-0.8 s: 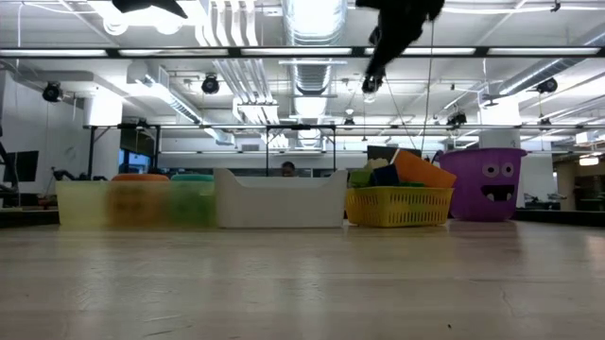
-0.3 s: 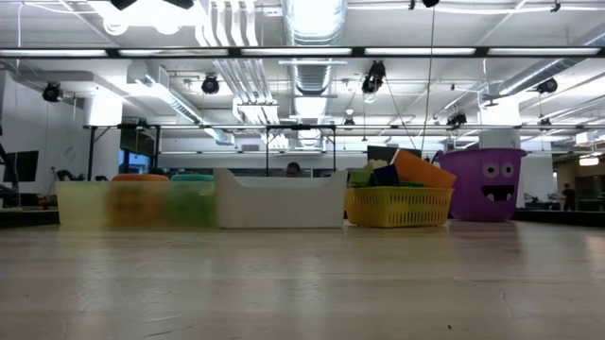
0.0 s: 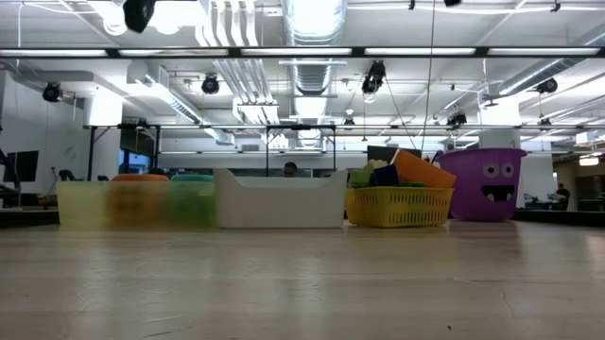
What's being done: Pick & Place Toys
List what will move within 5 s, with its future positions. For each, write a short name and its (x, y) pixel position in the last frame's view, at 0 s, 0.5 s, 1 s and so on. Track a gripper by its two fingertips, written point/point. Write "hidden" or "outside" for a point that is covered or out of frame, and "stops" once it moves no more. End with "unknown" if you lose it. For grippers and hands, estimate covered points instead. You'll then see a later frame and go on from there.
robot's left gripper: outside (170, 54)/(170, 53) (177, 96)/(178, 95) (169, 111)/(169, 110) (161, 126)/(161, 125) stops
robot's right gripper: outside outside outside outside (516, 27)/(512, 30) (481, 58)/(478, 61) stops

